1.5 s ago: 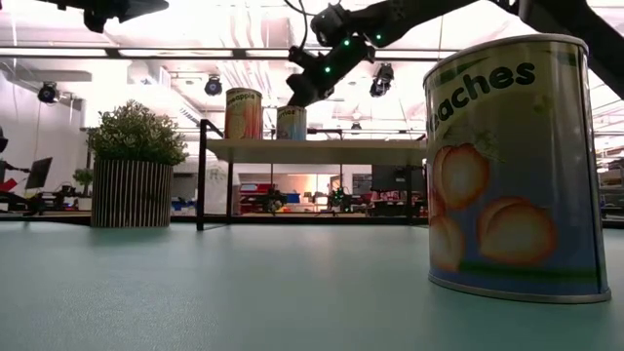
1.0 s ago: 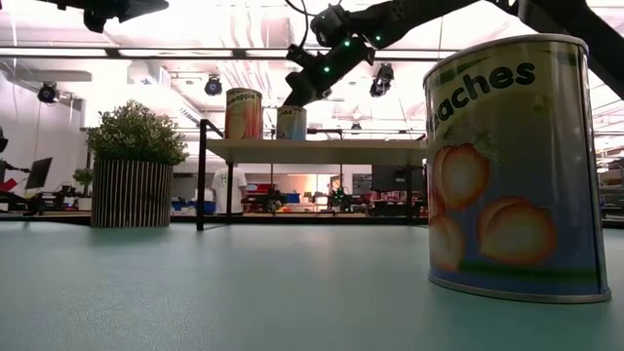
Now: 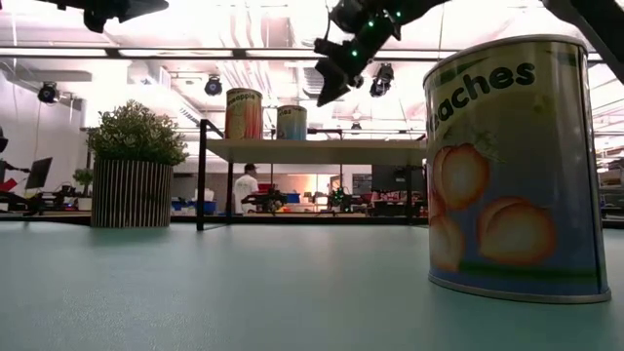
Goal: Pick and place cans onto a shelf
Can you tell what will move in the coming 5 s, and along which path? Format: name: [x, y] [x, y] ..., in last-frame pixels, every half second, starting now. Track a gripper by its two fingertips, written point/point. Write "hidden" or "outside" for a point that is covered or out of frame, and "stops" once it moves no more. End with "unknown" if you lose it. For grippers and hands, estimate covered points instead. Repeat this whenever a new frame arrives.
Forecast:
robot's left gripper: [167, 5]/[167, 5] [167, 5]/[167, 5] [167, 5]/[167, 4] [167, 5]/[167, 5] [167, 5]/[167, 4] [167, 4]/[167, 4] outside outside outside outside outside
robot's right gripper: [318, 108]/[318, 108] [303, 130]/[303, 130] [295, 124]/[295, 124] [307, 120]/[307, 120] [300, 122]/[300, 122] [307, 120]/[307, 120] [322, 85]/[322, 85] [391, 77]/[391, 77] [414, 65]/[414, 66] outside outside

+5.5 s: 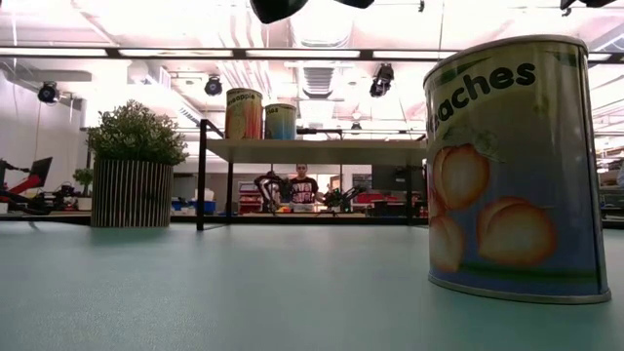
peaches can: [515, 171] [515, 171] [520, 171] [526, 171] [501, 147] [430, 88] [360, 54] [319, 98] [310, 109] stops
robot's left gripper: outside [432, 38]/outside [443, 87]/[509, 16] [464, 98]/[539, 19] [471, 127]/[540, 63] [445, 74]/[480, 10] [352, 30]/[362, 3] [312, 87]/[328, 76] [298, 103]/[320, 92] [297, 104]/[319, 94] [299, 93]/[321, 82]

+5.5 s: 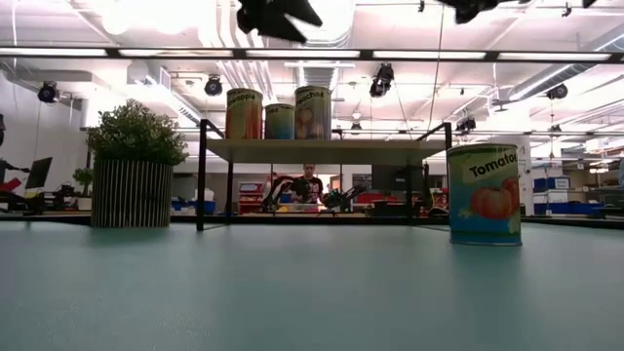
peaches can: [313, 114] [313, 114] [313, 114] [311, 116] [301, 115] [292, 115] [284, 115] [279, 115] stops
robot's left gripper: [304, 39]/[318, 24] outside outside outside outside outside outside outside outside outside [257, 39]/[257, 39]
robot's right gripper: outside [357, 69]/[357, 69] [320, 117]/[320, 117] [340, 116]/[340, 116] [322, 127]/[322, 127] [315, 126]/[315, 126] [309, 125]/[309, 125] [301, 119]/[301, 119] [308, 103]/[308, 103] [334, 71]/[334, 71] [353, 75]/[353, 75]

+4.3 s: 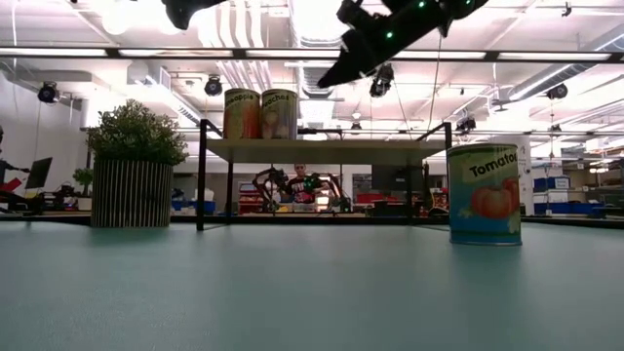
robot's left gripper: outside [246, 6]/[247, 6] [258, 79]/[258, 79] [256, 111]/[256, 111] [253, 117]/[253, 117] [252, 116]/[252, 116] [275, 99]/[275, 99] [279, 113]/[279, 113] [280, 116]/[280, 116] [285, 109]/[285, 109] [299, 117]/[299, 117]
robot's right gripper: [321, 85]/[321, 85] [346, 69]/[346, 69] [367, 83]/[367, 83] [383, 89]/[383, 89] stops

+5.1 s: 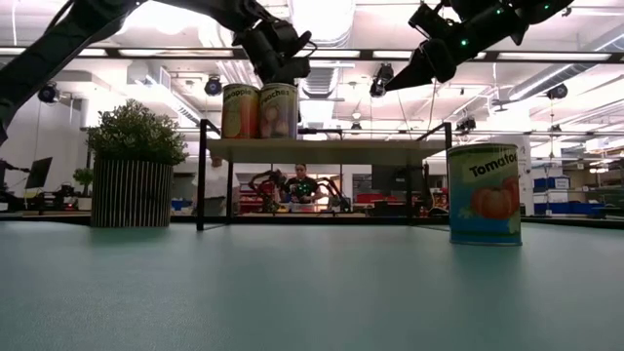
robot's left gripper: [298, 118]/[298, 118] [300, 98]/[300, 98] [257, 94]/[257, 94] [228, 99]/[228, 99] [224, 115]/[224, 115] [235, 112]/[235, 112] [236, 104]/[236, 104] [270, 49]/[270, 49] outside outside outside
robot's right gripper: [384, 87]/[384, 87] [384, 88]/[384, 88] [385, 89]/[385, 89] [385, 89]/[385, 89] [385, 90]/[385, 90] [385, 90]/[385, 90] [385, 90]/[385, 90] [384, 88]/[384, 88] [385, 31]/[385, 31] [440, 51]/[440, 51] [502, 120]/[502, 120]

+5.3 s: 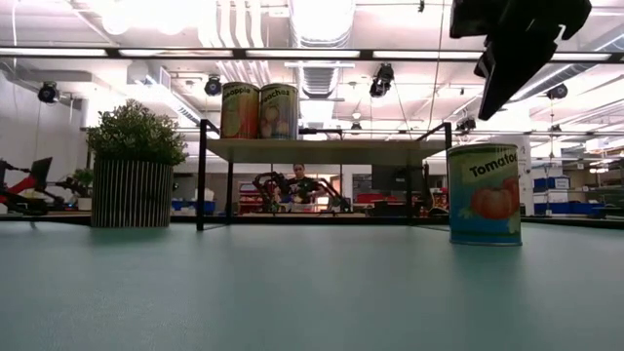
tomato can: [485, 194] [485, 194] [485, 194] [465, 165] [415, 92] [371, 72] [337, 108] [325, 120] [326, 124] stops
robot's left gripper: outside outside outside outside outside outside [236, 11]/[236, 11] stops
robot's right gripper: [490, 113]/[488, 114] [498, 121]/[480, 128] [518, 148]/[487, 155] [506, 156]/[485, 162] [442, 70]/[435, 91] [373, 40]/[380, 55] [336, 95]/[344, 101] [323, 107]/[330, 114] [326, 114]/[332, 121] [325, 96]/[332, 105] [350, 104]/[352, 109]

